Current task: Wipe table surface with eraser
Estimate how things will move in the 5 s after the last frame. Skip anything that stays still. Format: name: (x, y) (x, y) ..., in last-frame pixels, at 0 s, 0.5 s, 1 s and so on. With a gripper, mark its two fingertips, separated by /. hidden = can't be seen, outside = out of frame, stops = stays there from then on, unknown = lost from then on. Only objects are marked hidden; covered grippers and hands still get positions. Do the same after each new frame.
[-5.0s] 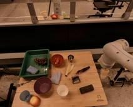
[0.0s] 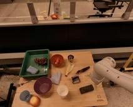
black rectangular eraser: (87, 89) (87, 89) (87, 89) (87, 89) (87, 89) (87, 89) (87, 89) (87, 89) (87, 89) (88, 90) (90, 88)
robot's right gripper: (96, 89)/(85, 75) (96, 88)/(85, 76) (95, 87)/(83, 76) (94, 86)/(83, 75) (95, 86)/(83, 76) (95, 88)/(83, 78) (94, 92)/(84, 79) (92, 95)/(83, 81) (89, 92)/(84, 86) (87, 89)/(87, 88) (90, 88)/(89, 87)

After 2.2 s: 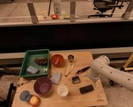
black rectangular eraser: (87, 89) (87, 89) (87, 89) (87, 89) (87, 90) (88, 89) (90, 88) (88, 86) (86, 89) (89, 93) (91, 89)
robot's right gripper: (95, 86)/(83, 76) (94, 90)/(83, 78) (94, 93)/(84, 80) (91, 94)/(82, 83) (88, 91)/(85, 87) (88, 89)/(88, 88) (90, 87)/(89, 86) (86, 86)/(86, 85) (84, 88)/(83, 88) (90, 92)/(89, 92) (91, 88)/(90, 87)

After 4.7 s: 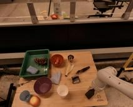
black rectangular eraser: (92, 92) (91, 87) (84, 88) (84, 93) (93, 90) (88, 92) (83, 94) (85, 94) (87, 90) (88, 89) (89, 90)
robot's right gripper: (91, 91)/(91, 91) (90, 86)/(89, 86) (83, 87)/(82, 86) (84, 92)/(83, 92) (92, 90)/(92, 89) (87, 86)/(86, 85) (81, 91)/(80, 91) (88, 94)/(88, 94) (90, 89)/(89, 88) (83, 88)/(82, 87) (84, 94)/(83, 93)

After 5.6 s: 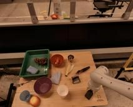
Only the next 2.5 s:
black rectangular eraser: (91, 93) (86, 89) (84, 93) (88, 95) (90, 91) (87, 90)
robot's right gripper: (90, 91)/(90, 91) (86, 88)/(85, 87) (83, 92)/(82, 92) (89, 95)/(88, 94) (89, 89)/(89, 89) (86, 89)/(85, 88)

